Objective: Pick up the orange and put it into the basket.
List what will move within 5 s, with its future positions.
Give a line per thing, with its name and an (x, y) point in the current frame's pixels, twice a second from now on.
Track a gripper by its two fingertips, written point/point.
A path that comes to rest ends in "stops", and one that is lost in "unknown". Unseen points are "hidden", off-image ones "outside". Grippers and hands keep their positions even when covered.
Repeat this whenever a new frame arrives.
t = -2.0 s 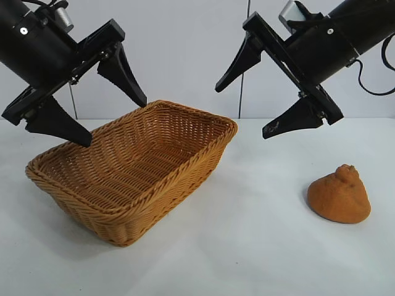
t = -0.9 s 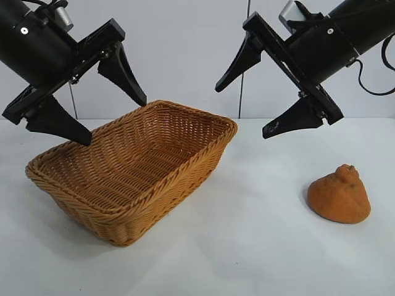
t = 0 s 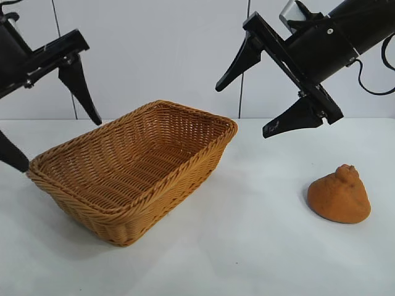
woven wicker basket: (131, 171) (131, 171) (131, 171) (131, 171) (141, 174) (143, 165) (157, 168) (166, 170) (169, 174) (171, 178) (172, 181)
robot's left gripper: (40, 156)/(88, 129) (35, 186)/(80, 155) (17, 182)/(61, 152) (39, 226)/(79, 196) (60, 221)/(67, 216) (50, 171)/(56, 168) (81, 165)/(86, 163) (84, 164)/(90, 163) (90, 181)/(99, 179) (72, 168)/(109, 160) (26, 101)/(65, 100)

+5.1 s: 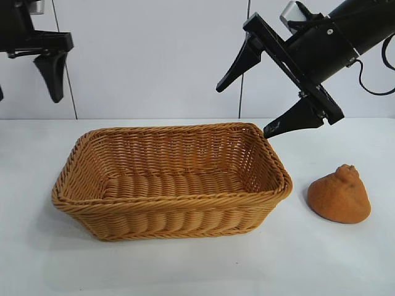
plush orange: (339, 195) (339, 195) (339, 195) (339, 195) (339, 195) (339, 195) (339, 195) (339, 195) (339, 194) (347, 179) (339, 107)
robot's left gripper: (9, 100)/(48, 100) outside outside outside stops
robot's right gripper: (228, 106)/(257, 134) (228, 106)/(257, 134) (228, 107)/(257, 135) (228, 107)/(257, 135) (226, 91)/(255, 120) (297, 113)/(338, 123) (347, 125)/(389, 133) (336, 177)/(376, 186) (325, 201)/(360, 210) (344, 192)/(348, 193) (344, 106)/(348, 107)

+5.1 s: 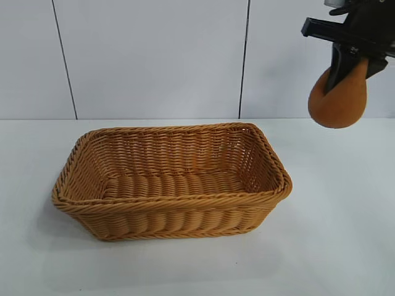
plush orange: (338, 95) (258, 116) (200, 155) (168, 178) stops
robot's right gripper: (335, 103)/(340, 104) (218, 100)/(222, 101) (163, 160)/(167, 160) (154, 176)/(177, 177) (171, 122)/(205, 119) (230, 101)/(262, 100) (325, 94)/(358, 94) (352, 122)/(388, 123) outside outside outside

